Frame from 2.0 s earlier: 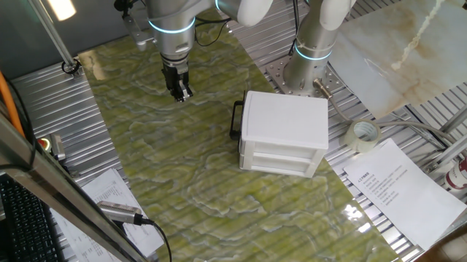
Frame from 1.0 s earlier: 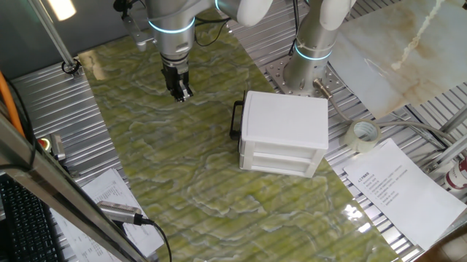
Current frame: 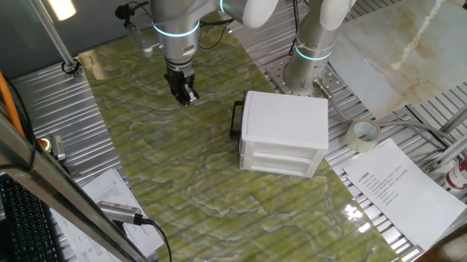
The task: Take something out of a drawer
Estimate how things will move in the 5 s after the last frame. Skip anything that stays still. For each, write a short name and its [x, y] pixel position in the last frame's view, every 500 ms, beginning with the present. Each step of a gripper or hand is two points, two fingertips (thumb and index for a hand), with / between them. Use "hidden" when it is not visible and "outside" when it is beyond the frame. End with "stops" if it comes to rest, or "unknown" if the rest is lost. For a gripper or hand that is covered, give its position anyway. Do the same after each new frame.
red and white cup: [458, 178] [458, 178] [458, 178] [458, 178] [458, 178] [458, 178] [458, 178] [458, 178] [457, 185] [452, 221] [449, 249]
black robot gripper: [184, 106]/[190, 105] [192, 106]/[198, 105] [199, 110]/[206, 107] [198, 109]/[205, 107] [198, 109]/[204, 106] [199, 108]/[205, 105] [199, 108]/[204, 105] [198, 108]/[204, 105] [201, 108]/[207, 105] [213, 108]/[218, 106] [223, 109]/[228, 107]
human hand: outside outside outside outside [330, 261]/[323, 258] [340, 248]/[333, 240] [370, 218]/[366, 204] [378, 213]/[379, 188] outside outside outside

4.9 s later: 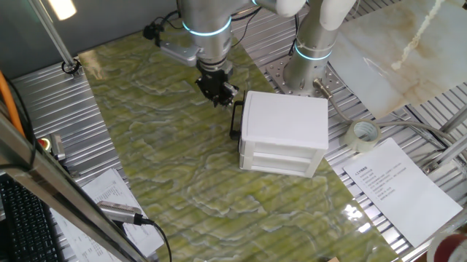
red and white cup: [449, 249] hidden hidden hidden [445, 217] [457, 184] stops
black robot gripper: [223, 108]/[228, 107] [224, 110]/[229, 108] [226, 113]/[231, 112] [227, 115]/[232, 114] [224, 115]/[234, 114] [220, 114]/[237, 114] [221, 113]/[239, 114] [221, 113]/[241, 114] [223, 114]/[241, 115] [224, 118]/[234, 117] [220, 116]/[230, 116]

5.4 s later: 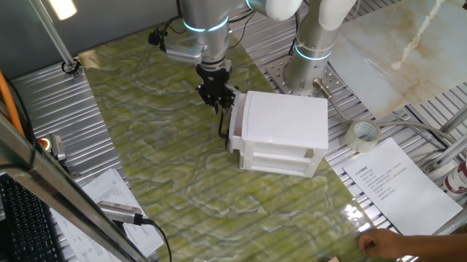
white drawer with black handle: [267, 127] [260, 126] stops
black robot gripper: [217, 114]/[226, 114] [209, 110]/[218, 111] [201, 108]/[217, 110] [202, 107]/[217, 109] [204, 106]/[216, 107] [212, 104]/[219, 105] [217, 105]/[226, 106] [213, 109]/[228, 110] [214, 112]/[228, 114] [217, 115]/[227, 116] [218, 114]/[226, 116]
human hand: [365, 251]/[360, 245] [365, 251]/[360, 245] [365, 251]/[360, 245] [361, 246]/[356, 238] [356, 239]/[351, 231] [359, 251]/[363, 244] [360, 250]/[366, 250] [355, 242]/[366, 258] [353, 238]/[366, 258] stops

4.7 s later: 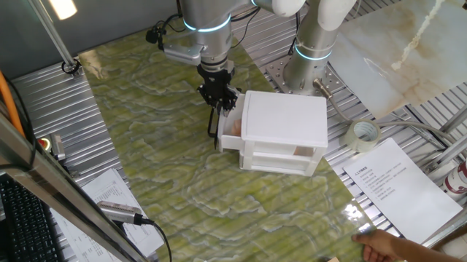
white drawer with black handle: [257, 126] [256, 126] [256, 125] [252, 124] [248, 123] [245, 122] [244, 122] [242, 121] [240, 120] [239, 120] [236, 119]
black robot gripper: [218, 115]/[226, 116] [218, 114]/[226, 115] [217, 112]/[225, 114] [214, 111]/[221, 112] [210, 110]/[217, 111] [208, 108]/[215, 110] [206, 108]/[213, 110] [204, 107]/[211, 109] [202, 106]/[210, 108] [201, 105]/[208, 107] [198, 104]/[205, 105]

